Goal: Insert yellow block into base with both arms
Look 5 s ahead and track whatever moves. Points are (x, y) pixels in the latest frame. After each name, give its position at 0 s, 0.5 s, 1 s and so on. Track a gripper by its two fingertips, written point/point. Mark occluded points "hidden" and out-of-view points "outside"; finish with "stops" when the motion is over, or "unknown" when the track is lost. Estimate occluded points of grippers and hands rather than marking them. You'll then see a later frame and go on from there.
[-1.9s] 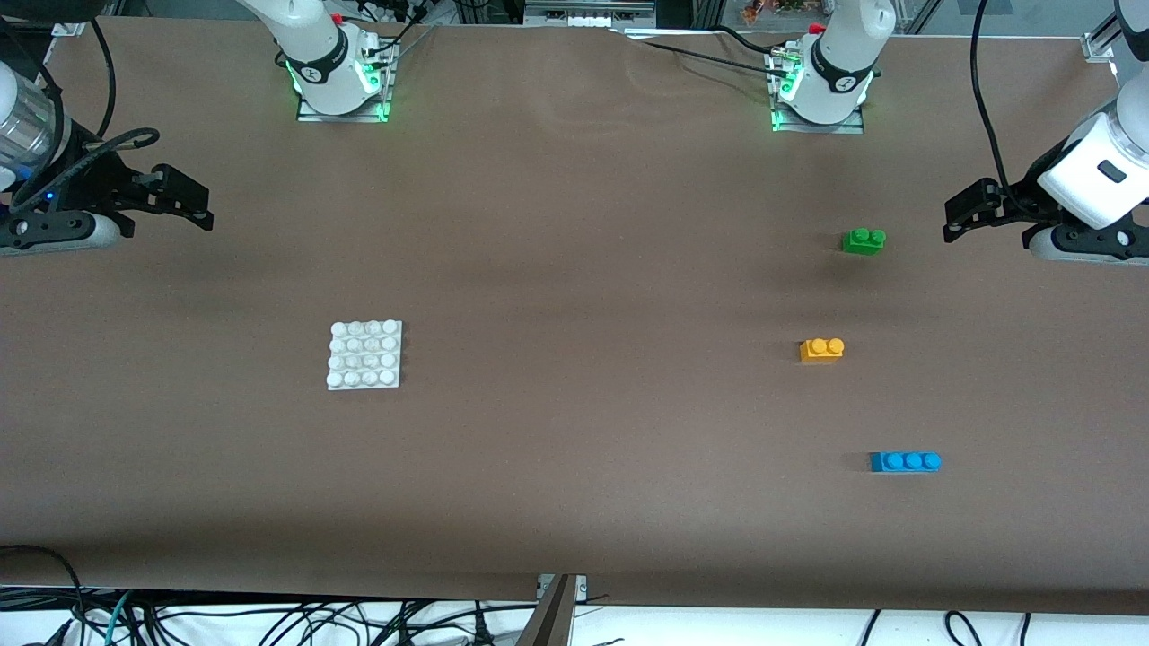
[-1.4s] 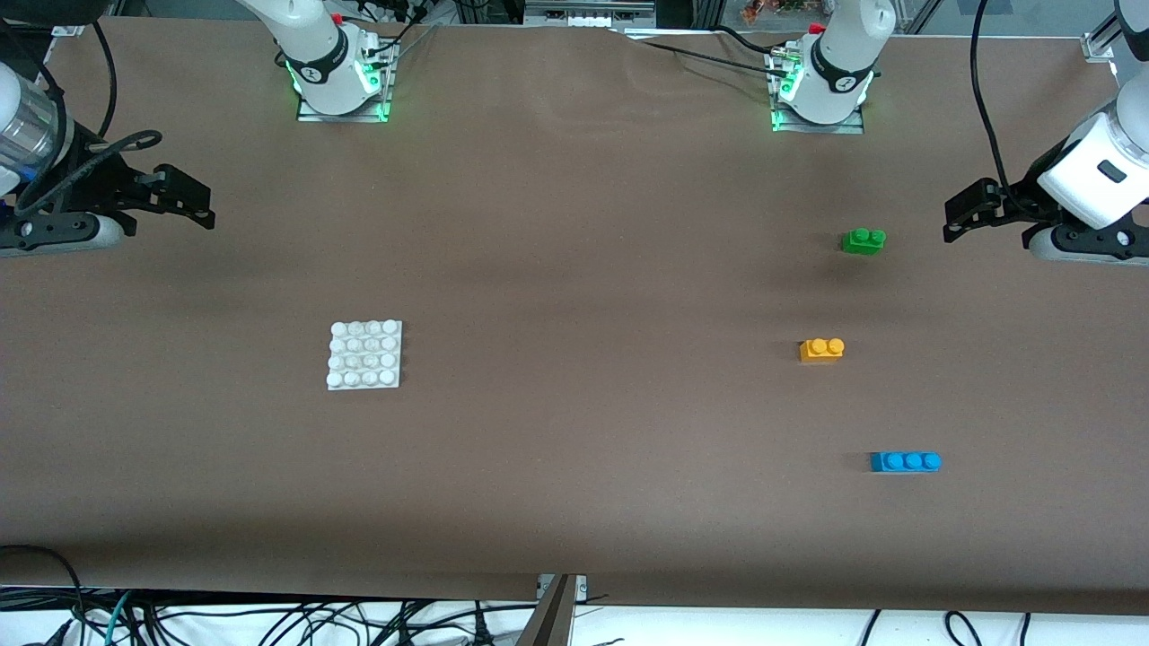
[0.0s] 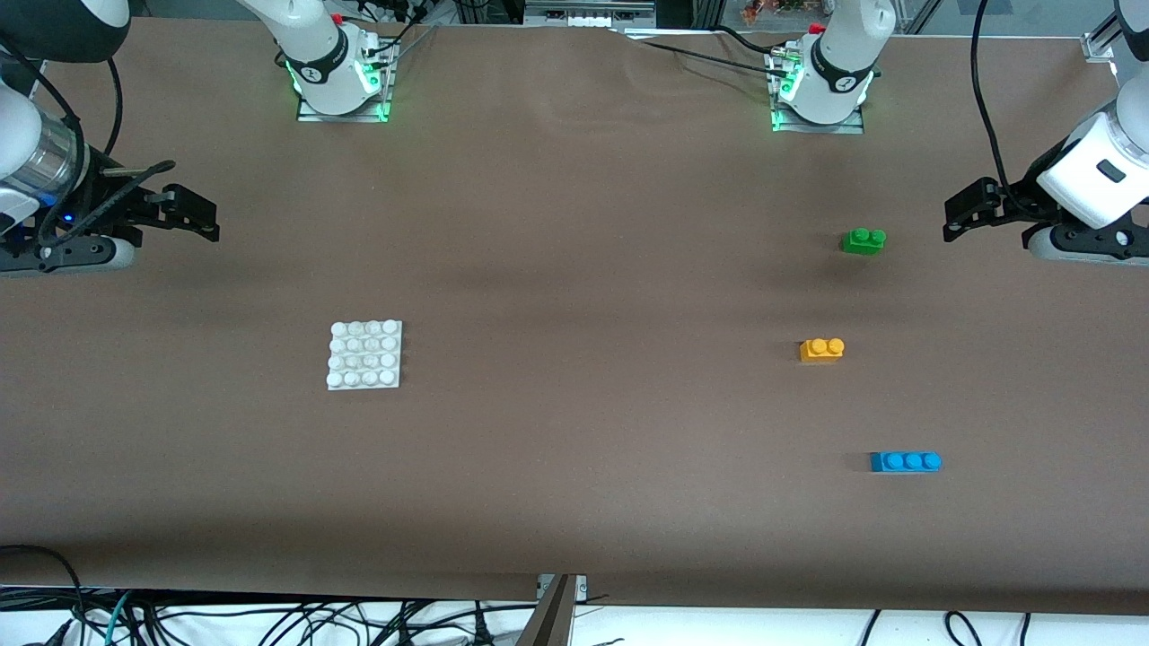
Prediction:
robot's right gripper: (144, 240)/(214, 235) (142, 241)/(211, 236) (141, 242)/(210, 238) (156, 255)/(223, 250) (195, 283)/(256, 279) (242, 306)/(295, 307) (277, 335)/(324, 338) (305, 345)/(348, 350) (317, 351)/(359, 356) stops

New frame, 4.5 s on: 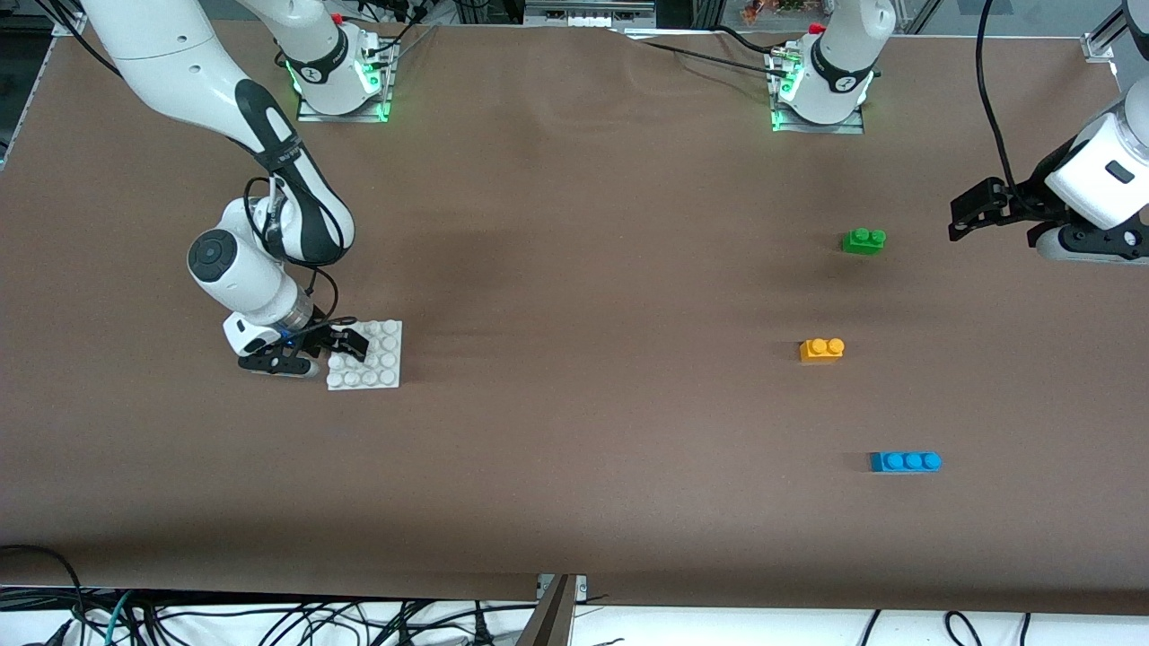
white studded base: (364, 355) (371, 355) (377, 355) (392, 355) (443, 355) (508, 350) (558, 346) (589, 350) (592, 354) (595, 358) (598, 362)
robot's right gripper: (319, 354)/(361, 358) (316, 356)/(359, 357) (319, 357)/(361, 357) (357, 358)/(389, 357) (405, 355)/(437, 356) (472, 349)/(504, 348) (535, 341)/(568, 339) (558, 338)/(590, 335) (554, 357)/(587, 354) (557, 360)/(590, 353) (564, 358)/(597, 347)

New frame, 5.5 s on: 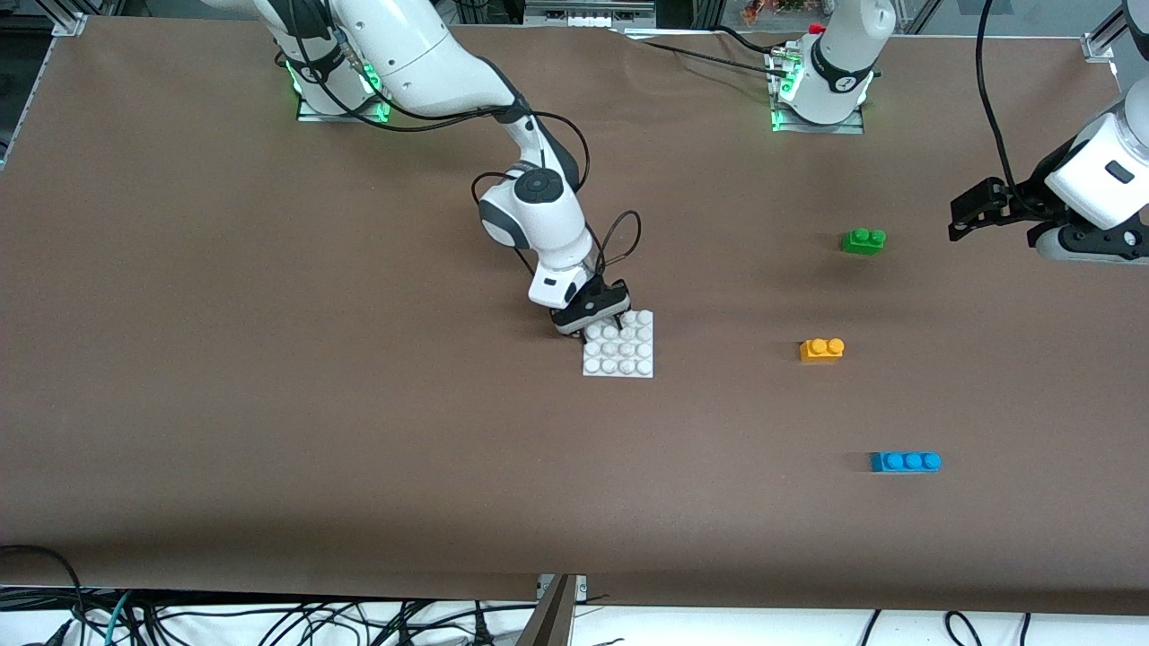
robot's left gripper: (954, 233)/(1026, 238) (953, 233)/(1025, 238) (953, 233)/(1025, 238) (953, 233)/(1025, 238) (953, 233)/(1025, 238) (952, 250)/(1023, 255) (887, 304)/(949, 309) (835, 370)/(888, 374) (806, 366)/(854, 367) (792, 352)/(838, 352) (790, 347)/(833, 347)
robot's right gripper: (586, 340)/(618, 327) (594, 336)/(627, 321) (570, 359)/(618, 344) (426, 345)/(484, 342) (205, 260)/(272, 260) (160, 231)/(228, 231) (148, 231)/(218, 232) (139, 229)/(210, 231) (133, 230)/(204, 233) stops

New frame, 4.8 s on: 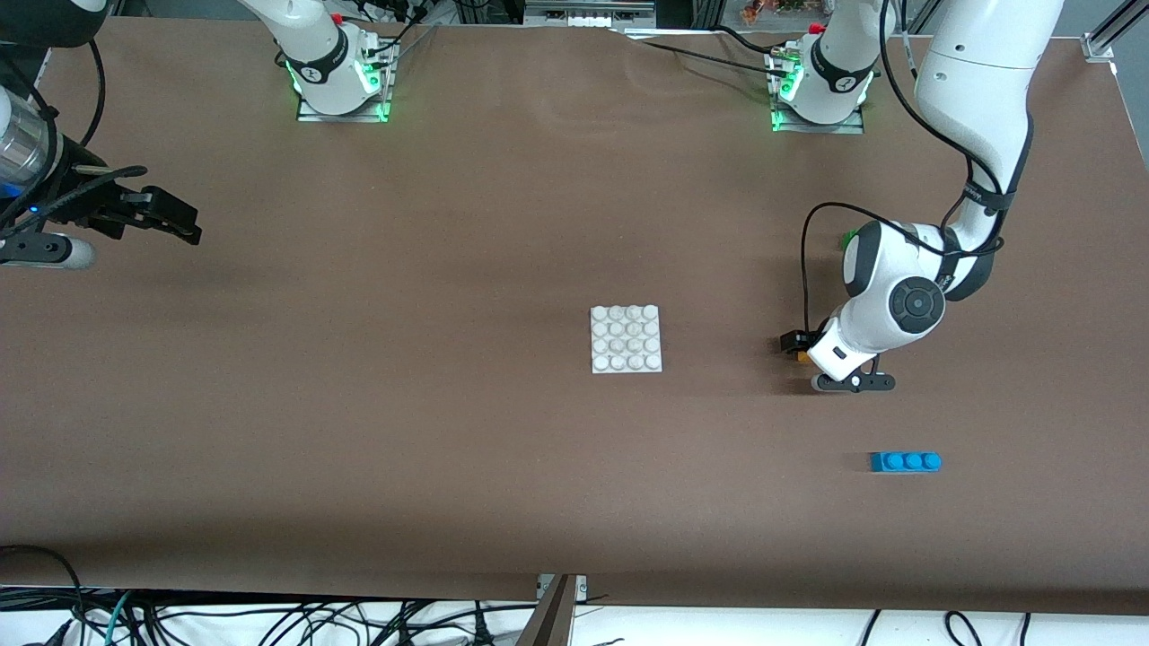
yellow block: (819, 350) (802, 351) (785, 351) (741, 346) (684, 338) (630, 330) (629, 327) (628, 327) hidden hidden hidden
robot's left gripper: (789, 347)/(835, 347) (794, 348)/(827, 348) (791, 350)/(826, 351) (668, 328)/(706, 330) (608, 326)/(642, 326) (606, 323)/(639, 325) (609, 321)/(642, 324) (610, 321)/(643, 324) (610, 322)/(643, 326) (608, 327)/(648, 330) (608, 322)/(661, 323)

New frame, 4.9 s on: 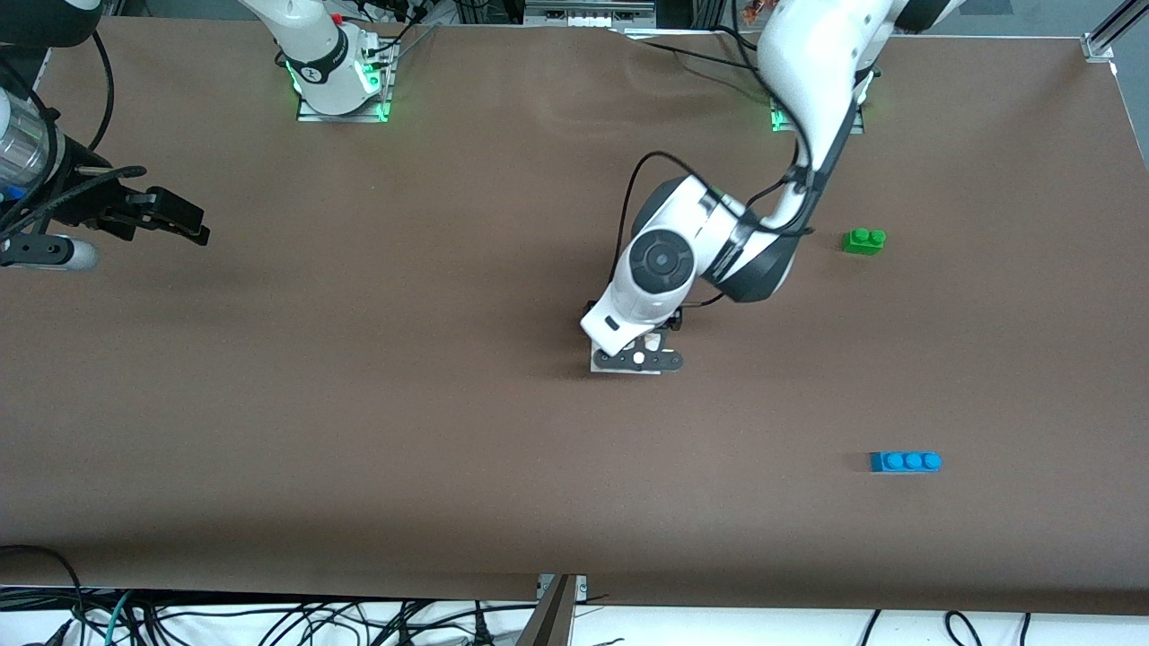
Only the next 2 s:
robot's left gripper: (603, 323)/(655, 324) (758, 349)/(817, 335) (904, 320)/(969, 312) (947, 242)/(1015, 241) (933, 236)/(1002, 236)

